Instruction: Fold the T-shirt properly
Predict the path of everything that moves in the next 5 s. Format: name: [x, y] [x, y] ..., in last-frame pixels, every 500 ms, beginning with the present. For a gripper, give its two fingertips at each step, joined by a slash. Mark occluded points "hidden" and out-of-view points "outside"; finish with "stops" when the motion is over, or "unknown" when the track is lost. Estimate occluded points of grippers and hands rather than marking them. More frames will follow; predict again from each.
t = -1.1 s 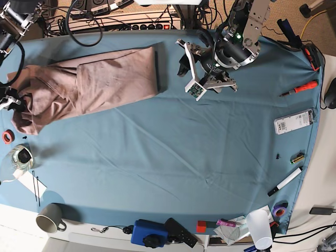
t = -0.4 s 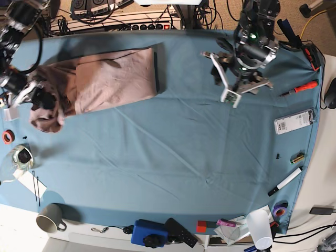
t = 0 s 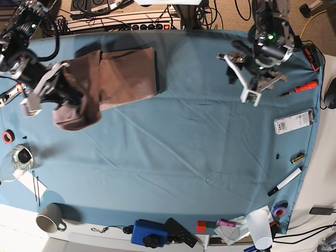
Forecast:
dusty pink T-shirt: [105, 84] [112, 80] [115, 80] [114, 79] [113, 79] [114, 78] [115, 78] stops
robot's left gripper: [245, 91]/[229, 86] [258, 87]/[241, 83] [258, 85]/[241, 81] [262, 75]/[245, 72] [261, 75]/[244, 72] [261, 76]/[244, 73] stops
robot's right gripper: [78, 100]/[77, 101] [117, 78]/[116, 79] [136, 74]/[135, 75] [143, 90]/[138, 98] [65, 108]/[58, 110] [95, 81]/[89, 86] [125, 49]/[121, 55] [126, 74]/[121, 82] [119, 72]/[114, 78] [147, 96]/[143, 102] [160, 95]/[156, 102]

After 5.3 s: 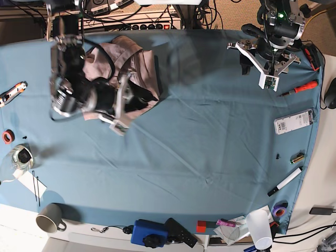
robot's left gripper: [261, 78]/[244, 75] [259, 80]/[242, 77] [259, 82]/[242, 79] [265, 85]/[264, 85] [273, 59]/[273, 59] [277, 36]/[277, 36] [281, 2]/[280, 2] outside outside outside [258, 2]/[258, 2]
robot's right gripper: [150, 94]/[145, 101] [125, 71]/[120, 75] [128, 70]/[125, 74] [97, 95]/[97, 95] [85, 63]/[85, 63] [75, 23]/[75, 24] outside outside outside [114, 4]/[114, 4] [107, 20]/[107, 20]

